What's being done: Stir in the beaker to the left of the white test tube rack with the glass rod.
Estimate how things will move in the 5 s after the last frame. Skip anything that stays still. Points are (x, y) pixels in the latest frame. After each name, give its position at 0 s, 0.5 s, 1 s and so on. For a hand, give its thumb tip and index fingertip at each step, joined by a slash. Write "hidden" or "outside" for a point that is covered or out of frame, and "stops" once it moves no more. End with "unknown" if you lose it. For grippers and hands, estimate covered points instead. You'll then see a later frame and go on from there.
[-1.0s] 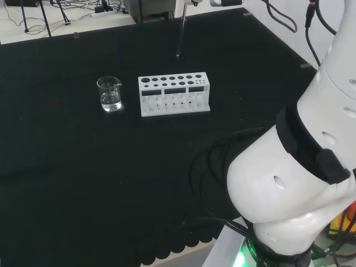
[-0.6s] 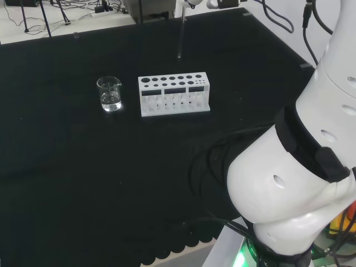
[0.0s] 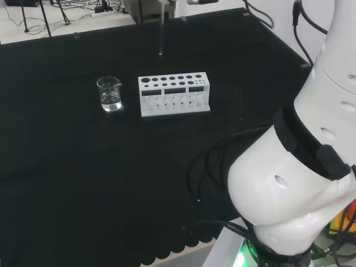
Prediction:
glass rod: (162, 22) (130, 32) (106, 42) (99, 50) (102, 52) (107, 61) (107, 72) (104, 76) (111, 72) (111, 74) (105, 75)
five-fingered robot hand: (165, 1)/(160, 0) (132, 7)/(128, 5) (108, 18)/(103, 15) (100, 24)/(96, 22) (102, 28)/(98, 26) (108, 37)/(104, 35) (107, 49)/(103, 47) (104, 53)/(100, 52) (111, 50)/(107, 48) (112, 52)/(107, 49) (105, 53)/(101, 50)

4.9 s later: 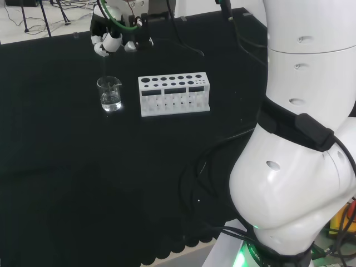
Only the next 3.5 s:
glass rod: (104, 76) (110, 72) (116, 72) (108, 73) (111, 71) (116, 70) (105, 75) (105, 69)
five-fingered robot hand: (104, 53)/(100, 51) (111, 49)/(107, 47) (117, 50)/(112, 47) (107, 51)/(103, 48) (109, 48)/(105, 46) (116, 46)/(112, 44) (103, 52)/(98, 50) (101, 46)/(96, 43)

